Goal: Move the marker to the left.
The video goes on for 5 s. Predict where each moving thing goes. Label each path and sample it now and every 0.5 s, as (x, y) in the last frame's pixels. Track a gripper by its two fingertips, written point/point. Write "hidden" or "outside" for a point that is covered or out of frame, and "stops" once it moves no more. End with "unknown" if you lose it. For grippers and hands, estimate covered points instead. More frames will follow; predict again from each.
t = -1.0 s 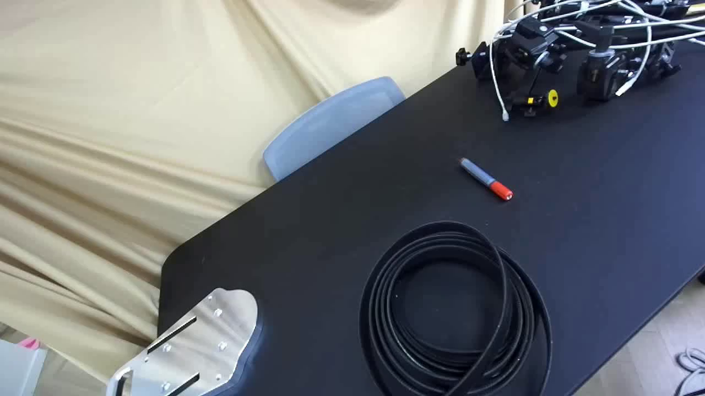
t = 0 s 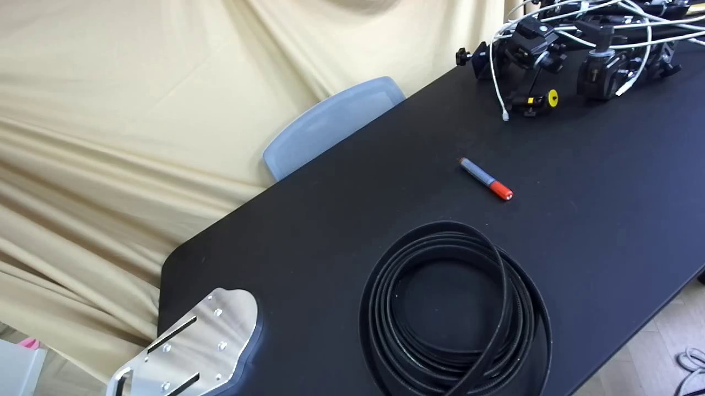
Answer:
gray marker with red cap: (486, 178) (486, 178) (486, 178) (486, 178) (486, 178) (486, 178) (486, 178) (486, 178) (485, 178) (482, 175) (463, 157)
black two-finger gripper: outside outside (474, 61)/(535, 26) (468, 111)/(526, 76) (467, 129)/(521, 99) (466, 146)/(514, 121) (462, 161)/(503, 141) (461, 174)/(491, 159) (470, 174)/(481, 167) (467, 170)/(478, 164) (449, 154)/(460, 148)

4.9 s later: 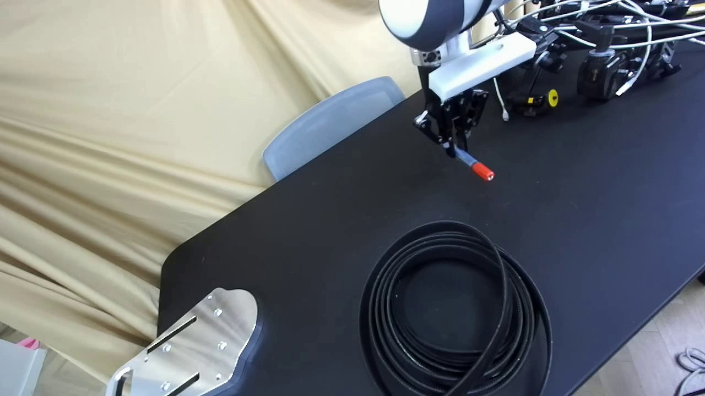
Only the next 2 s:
gray marker with red cap: (467, 158) (439, 151) (416, 176) (406, 196) (407, 201)
black two-finger gripper: (453, 155)/(464, 148) (427, 150)/(438, 143) (405, 174)/(416, 167) (395, 195)/(406, 188) (397, 199)/(408, 192)

